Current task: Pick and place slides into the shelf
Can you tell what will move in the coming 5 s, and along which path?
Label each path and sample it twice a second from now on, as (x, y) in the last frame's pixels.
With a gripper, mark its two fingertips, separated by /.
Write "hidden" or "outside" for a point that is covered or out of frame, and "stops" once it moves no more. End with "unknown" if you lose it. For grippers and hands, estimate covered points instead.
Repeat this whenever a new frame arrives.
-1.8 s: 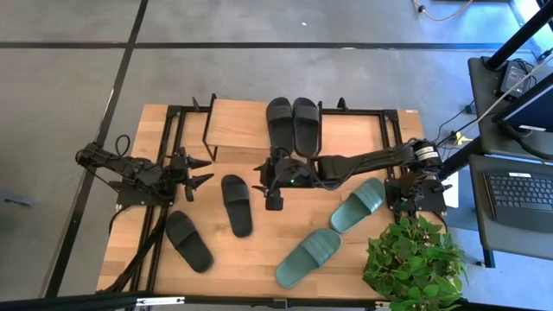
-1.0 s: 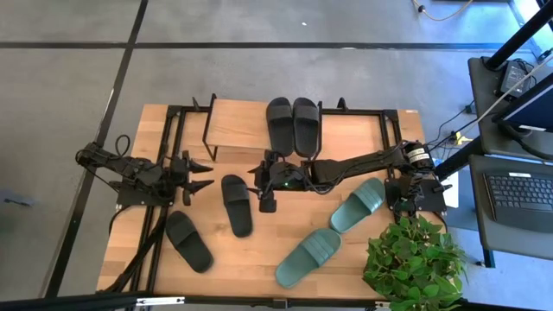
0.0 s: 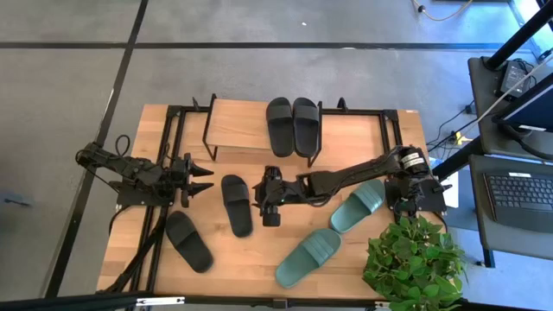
black slide sandal: (237, 206) (237, 206) (237, 206) (238, 202) (239, 204) (245, 208) (254, 189) (253, 159) (256, 147) (256, 144) (254, 142)
robot's left gripper: (214, 174)/(214, 184) (214, 174)/(214, 184) (214, 174)/(214, 184) (214, 174)/(214, 184) (214, 174)/(214, 184) (214, 176)/(214, 185) (214, 180)/(213, 190) (212, 169)/(211, 181) (223, 160)/(226, 174) (235, 180)/(241, 195) (242, 189)/(249, 197)
robot's right gripper: (252, 205)/(253, 190) (244, 209)/(244, 196) (243, 203)/(244, 191) (243, 195)/(244, 187) (243, 192)/(243, 191) (245, 194)/(245, 194) (257, 171)/(257, 171) (261, 140)/(261, 140) (264, 130)/(264, 130) (264, 127)/(264, 127) (259, 128)/(259, 128)

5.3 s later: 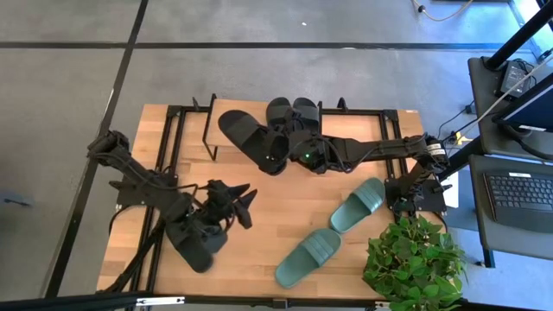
black slide sandal: (252, 142) (252, 133) (251, 131) (250, 132) (248, 134) (248, 133) (247, 133) (245, 136) (244, 140) stops
robot's left gripper: (250, 185)/(256, 191) (251, 193)/(257, 200) (248, 185)/(254, 191) (250, 180)/(253, 189) (251, 161)/(253, 169) (256, 163)/(258, 170) (258, 157)/(260, 165) (257, 157)/(257, 163) (258, 160)/(258, 163) (258, 160)/(258, 163) (252, 161)/(252, 163)
robot's right gripper: (257, 126)/(257, 126) (259, 121)/(259, 121) (258, 116)/(258, 116) (258, 116)/(258, 116) (256, 117)/(256, 117) (257, 117)/(257, 117) (256, 117)/(256, 117) (251, 123)/(251, 123) (251, 123)/(251, 123) (249, 127)/(252, 122) (262, 114)/(272, 100)

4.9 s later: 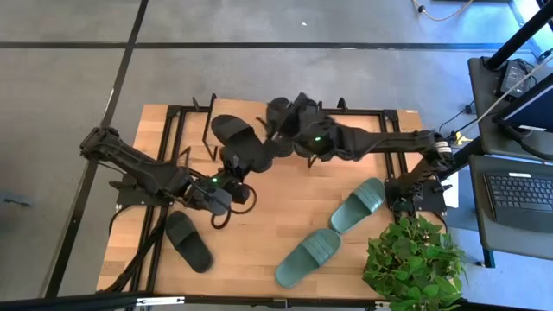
black slide sandal: (241, 143) (239, 141) (240, 137) (245, 132) (250, 129) (254, 129) stops
robot's left gripper: (254, 159)/(254, 162) (247, 161)/(247, 163) (241, 151)/(240, 154) (246, 145)/(245, 148) (251, 144)/(251, 146) (254, 145)/(253, 147) (253, 137)/(251, 144) (253, 140)/(250, 148) (254, 140)/(250, 152) (251, 138)/(247, 152) (249, 147)/(246, 162)
robot's right gripper: (257, 118)/(266, 105) (286, 115)/(296, 99) (290, 114)/(301, 99) (290, 115)/(301, 100) (291, 118)/(302, 104) stops

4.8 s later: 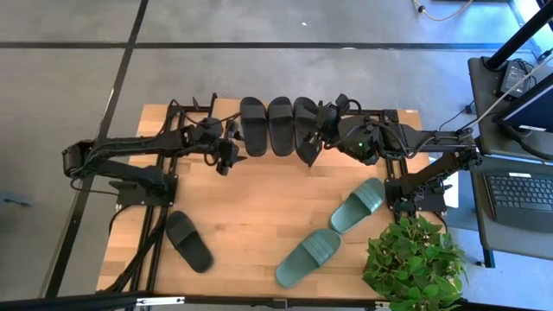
robot's left gripper: (251, 143)/(247, 158) (241, 146)/(240, 163) (236, 178)/(231, 196) (236, 215)/(231, 233) (221, 238)/(225, 254) (188, 250)/(200, 262) (178, 236)/(190, 248) (177, 234)/(189, 244) (181, 237)/(192, 248) (182, 239)/(194, 249) (176, 235)/(189, 244)
robot's right gripper: (292, 121)/(303, 107) (295, 127)/(304, 112) (284, 163)/(286, 147) (297, 160)/(299, 145) (297, 160)/(299, 145) (297, 160)/(299, 145) (297, 160)/(299, 145) (297, 157)/(300, 142) stops

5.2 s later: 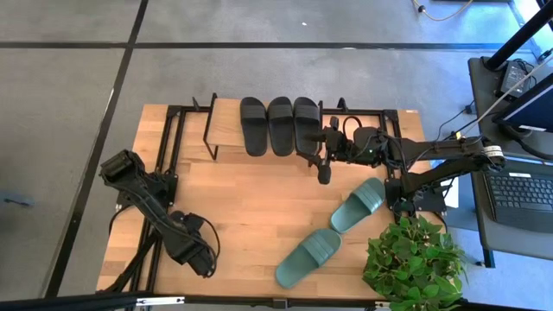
black slide sandal: (189, 241) (189, 241) (188, 241) (187, 243) (203, 232) (230, 211) (257, 190) (243, 138) (237, 113) (232, 117) (227, 121)
robot's left gripper: (172, 235)/(185, 244) (174, 236)/(183, 242) (177, 238)/(180, 239) (178, 239)/(178, 240) (195, 238)/(195, 238) (224, 218)/(224, 218) (247, 176)/(247, 176) (236, 122)/(236, 122) (226, 100)/(226, 100) (217, 106)/(217, 106) (212, 111)/(212, 112)

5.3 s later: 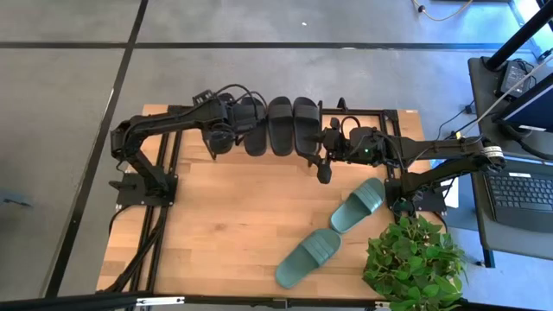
robot's left gripper: (215, 112)/(215, 112) (223, 116)/(223, 116) (224, 115)/(225, 117) (225, 114)/(226, 117) (223, 111)/(227, 120) (238, 121)/(244, 130) (255, 202)/(253, 215) (246, 226)/(240, 238) (219, 233)/(210, 244) stops
robot's right gripper: (298, 154)/(302, 139) (299, 153)/(302, 139) (299, 153)/(303, 140) (299, 153)/(303, 140) (299, 154)/(303, 140) (299, 154)/(303, 140) (298, 159)/(301, 145) (304, 173)/(309, 159) (338, 198)/(348, 190) (359, 202)/(369, 195) (366, 206)/(375, 199)

